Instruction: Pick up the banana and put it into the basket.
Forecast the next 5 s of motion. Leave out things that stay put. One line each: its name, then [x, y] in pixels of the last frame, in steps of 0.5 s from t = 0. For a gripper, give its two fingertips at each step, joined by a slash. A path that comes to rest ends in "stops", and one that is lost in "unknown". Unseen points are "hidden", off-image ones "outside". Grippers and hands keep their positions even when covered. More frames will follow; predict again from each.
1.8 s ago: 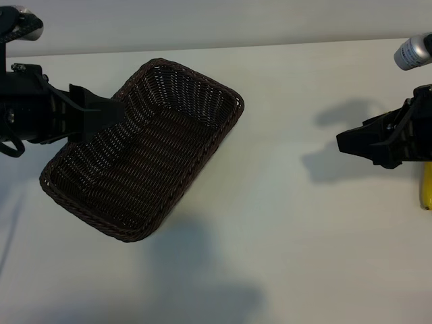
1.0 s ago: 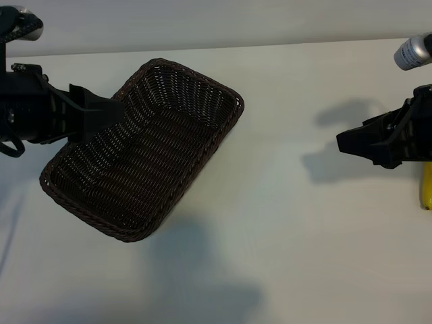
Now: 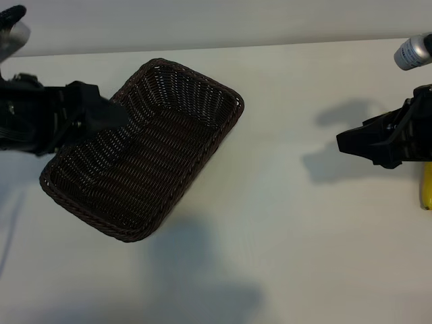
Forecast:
dark brown wicker basket: [143, 150] [143, 150] [143, 150] [143, 150] [143, 150] [143, 150] [143, 150] [143, 150] [144, 149] [146, 148] [160, 149]
robot's left gripper: [95, 127]/[122, 114] [46, 179]/[74, 150] [41, 209]/[71, 180] [50, 217]/[79, 188] [58, 214]/[85, 186] [65, 217]/[90, 189] [70, 222]/[92, 193] [76, 221]/[93, 199] [82, 212]/[89, 204] [84, 212]/[90, 203] [93, 208]/[99, 200]

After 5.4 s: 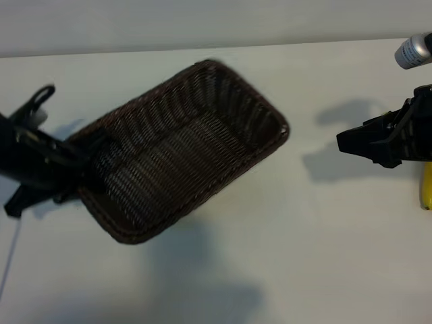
dark brown wicker basket: [176, 151] [198, 118] [211, 122] [235, 130] [255, 142] [256, 144] [256, 147] stops
robot's left gripper: [94, 192]/[101, 185] [100, 131]/[109, 127] [119, 114]/[128, 113] [153, 121]/[161, 120] [174, 134]/[181, 133] [175, 141]/[183, 140] [172, 144]/[192, 141] [166, 139]/[192, 134] [129, 117]/[158, 115] [26, 75]/[61, 80] outside/[7, 74]

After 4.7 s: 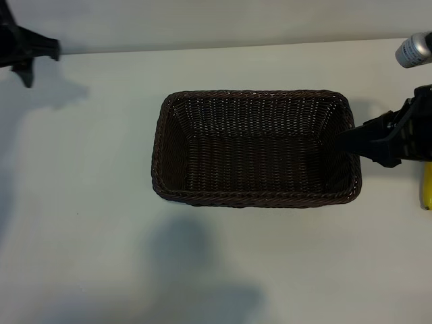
robot's left gripper: outside/[30, 78] outside/[3, 76] outside outside outside outside stops
robot's right gripper: [343, 142]/[366, 132] [343, 142]/[366, 132] [343, 142]/[366, 132] [343, 142]/[366, 132] [344, 142]/[366, 132] [344, 142]/[366, 133] [345, 137]/[368, 130] [343, 83]/[367, 81] [377, 85]/[406, 81] outside outside

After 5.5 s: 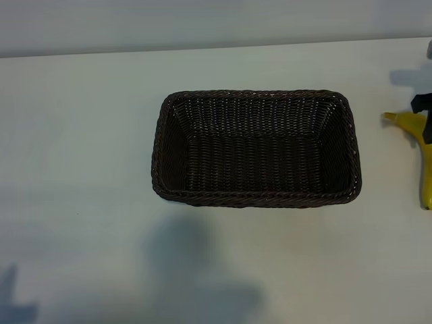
yellow banana: [425, 150] [425, 150] [426, 150] [429, 136] [431, 122] [394, 101] [312, 108] [279, 119] [264, 127] [261, 135] [259, 147]
robot's right gripper: [429, 139]/outside [426, 145]/outside [423, 156]/outside outside outside [388, 106]/[413, 102] [305, 114]/[324, 102] [274, 124]/[277, 101] [262, 132]/[264, 110] [258, 142]/[262, 121] [257, 143]/[262, 120]

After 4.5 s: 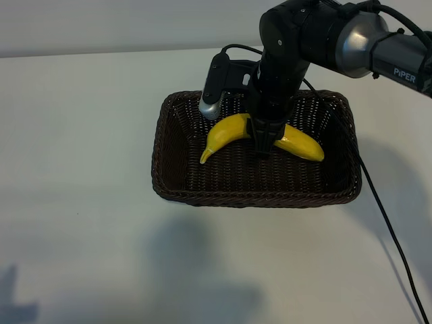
yellow banana: [261, 135] [259, 147] [259, 153] stops
robot's right gripper: [258, 142]/[262, 121] [257, 143]/[263, 120] [263, 142]/[274, 116] [274, 95]/[296, 75] [327, 63]/[357, 56] outside outside outside outside outside outside

